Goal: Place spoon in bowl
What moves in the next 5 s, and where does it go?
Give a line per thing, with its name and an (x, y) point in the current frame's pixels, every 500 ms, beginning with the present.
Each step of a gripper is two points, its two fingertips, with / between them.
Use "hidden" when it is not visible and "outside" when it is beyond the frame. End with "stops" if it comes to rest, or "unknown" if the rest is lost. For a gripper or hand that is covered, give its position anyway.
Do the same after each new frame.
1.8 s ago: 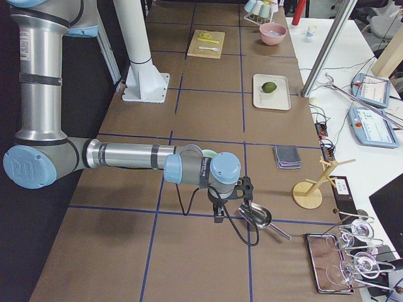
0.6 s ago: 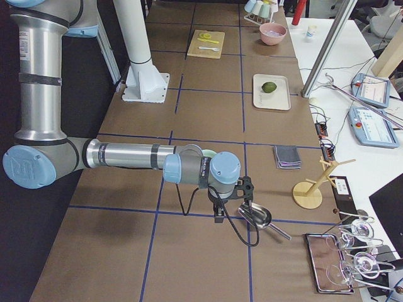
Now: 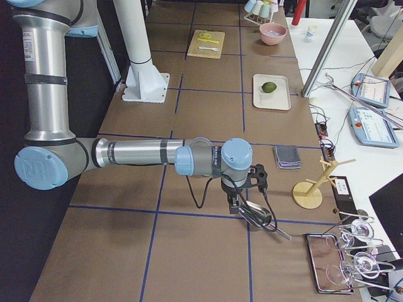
light green bowl: hidden hidden hidden (207, 162) (207, 162) (207, 162) (207, 159) (210, 141) (216, 112) (222, 85) (218, 83)
robot's right gripper: (230, 186)/(233, 208) (230, 180)/(230, 202) (219, 161)/(216, 180) (209, 165)/(207, 183) (208, 165)/(206, 182) (208, 165)/(206, 180) (207, 170)/(207, 172) (208, 160)/(208, 160) (216, 127)/(216, 127) (218, 93)/(218, 94) (213, 83)/(213, 84)

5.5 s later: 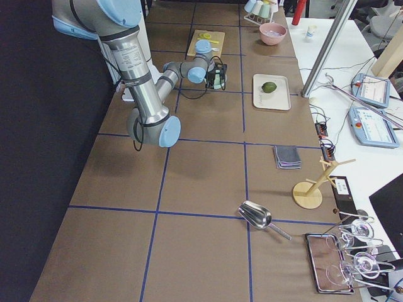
robot's left gripper: outside outside outside outside outside outside/(227, 3) (219, 13)/(219, 18) (215, 32)/(215, 38) (209, 43)/(209, 50) (208, 45)/(207, 52) (207, 47)/(207, 52)
robot's right gripper: (213, 87)/(213, 87) (212, 90)/(211, 90) (211, 90)/(211, 91) (212, 84)/(209, 93) (213, 79)/(209, 91) (219, 76)/(215, 88) (233, 86)/(232, 99) (241, 109)/(243, 124) (244, 117)/(246, 133) stops

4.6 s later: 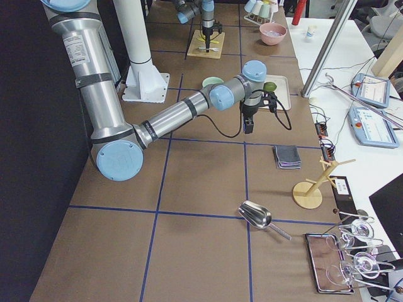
white plastic spoon: (210, 48) (210, 49) (210, 49) (210, 48) (213, 50) (215, 53) (214, 62) (213, 72) (212, 80) (209, 86) (208, 87)
robot's left gripper: (208, 46)/(207, 52) (207, 48)/(207, 52) (207, 49)/(207, 51) (207, 48)/(207, 50) (211, 47)/(211, 48) (212, 54)/(212, 55) (212, 74)/(212, 75) (212, 78)/(213, 79) (209, 79)/(210, 81) (207, 79)/(208, 82) (208, 71)/(210, 78)

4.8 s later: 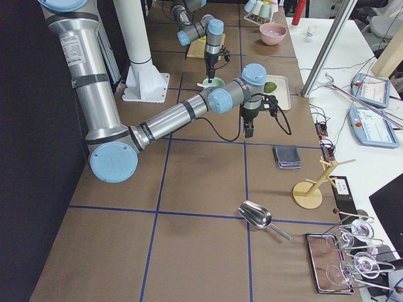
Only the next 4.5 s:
robot's left gripper: (207, 76)/(209, 82) (211, 59)/(213, 67) (219, 33)/(219, 40) (226, 19)/(226, 26) (232, 3)/(231, 9) outside outside stops
robot's right gripper: (246, 120)/(247, 136) (247, 126)/(250, 143) (243, 148)/(247, 167) (230, 176)/(234, 198) (225, 185)/(227, 207) (230, 183)/(231, 205) (230, 183)/(231, 205) (230, 184)/(231, 206) (230, 184)/(231, 206) (230, 187)/(231, 209)

